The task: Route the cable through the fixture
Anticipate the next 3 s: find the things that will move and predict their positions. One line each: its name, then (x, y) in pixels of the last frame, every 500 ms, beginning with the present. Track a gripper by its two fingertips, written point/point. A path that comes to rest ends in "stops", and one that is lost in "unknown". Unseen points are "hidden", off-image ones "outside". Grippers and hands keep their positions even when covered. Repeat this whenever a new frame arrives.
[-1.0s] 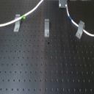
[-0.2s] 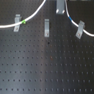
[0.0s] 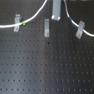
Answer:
white cable: (45, 3) (46, 4) (48, 8) (47, 13) (47, 15) (47, 19) (47, 24)
robot gripper: outside outside (53, 11)/(56, 11) (49, 16)/(51, 16) (44, 17)/(46, 17) (40, 19)/(43, 20) (38, 23)/(41, 23)

